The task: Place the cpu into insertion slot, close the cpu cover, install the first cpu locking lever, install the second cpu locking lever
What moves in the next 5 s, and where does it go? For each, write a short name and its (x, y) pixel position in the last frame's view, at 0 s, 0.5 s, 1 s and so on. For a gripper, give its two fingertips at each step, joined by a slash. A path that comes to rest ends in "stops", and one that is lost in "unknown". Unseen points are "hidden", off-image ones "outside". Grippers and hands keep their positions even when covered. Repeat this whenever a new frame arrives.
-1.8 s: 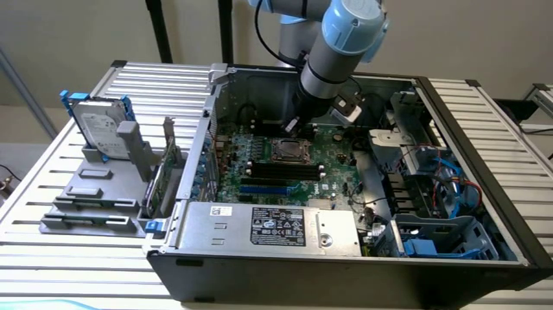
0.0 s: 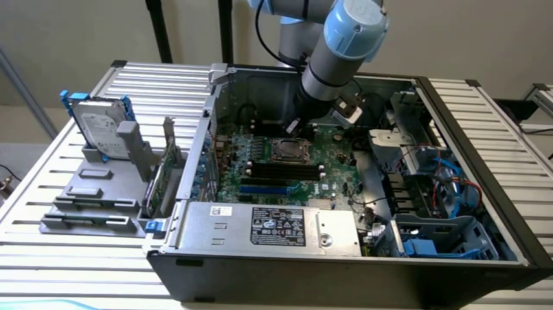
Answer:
gripper: (293, 138)/(293, 138) (293, 136)/(294, 136) (291, 136)/(291, 136) (286, 137)/(286, 137) (286, 137)/(286, 136) (286, 137)/(286, 136) (286, 137)/(286, 137) (286, 137)/(286, 137) (282, 137)/(282, 137) stops

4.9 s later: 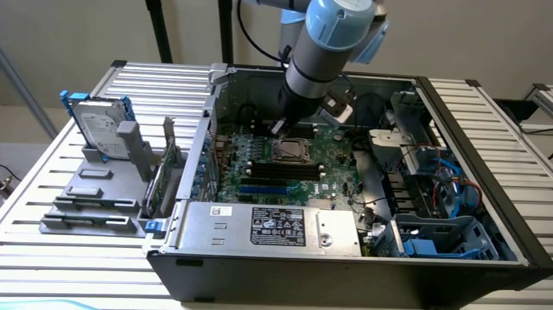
gripper: (281, 139)/(281, 138) (282, 139)/(282, 139) (282, 141)/(283, 141) (282, 144)/(283, 144) (282, 146)/(282, 146) (280, 147)/(280, 147) (279, 150)/(279, 149) (279, 150)/(279, 150) (277, 151)/(277, 151) (275, 153)/(275, 153) (273, 154)/(273, 154)

